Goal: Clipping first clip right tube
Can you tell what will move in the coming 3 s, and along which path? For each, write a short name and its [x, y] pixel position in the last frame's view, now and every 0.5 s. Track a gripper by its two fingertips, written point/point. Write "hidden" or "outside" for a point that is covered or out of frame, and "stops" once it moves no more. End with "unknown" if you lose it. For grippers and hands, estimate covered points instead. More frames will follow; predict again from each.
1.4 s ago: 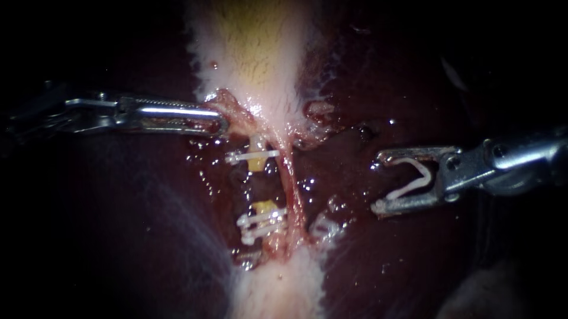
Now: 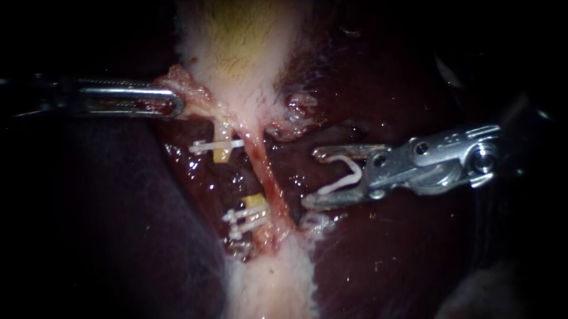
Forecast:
white surgical clip: [341, 175] [294, 179] [271, 199] [265, 220] [269, 237] [269, 242] [268, 237]
red tube (artery): [267, 183] [266, 183] [259, 185] [256, 189] [259, 192] stops
right gripper: [313, 152]/[303, 202] [272, 158]/[257, 206] [242, 183]/[233, 227] [227, 209]/[227, 248] [230, 231]/[233, 265] [233, 242]/[235, 262] [232, 242]/[234, 251]

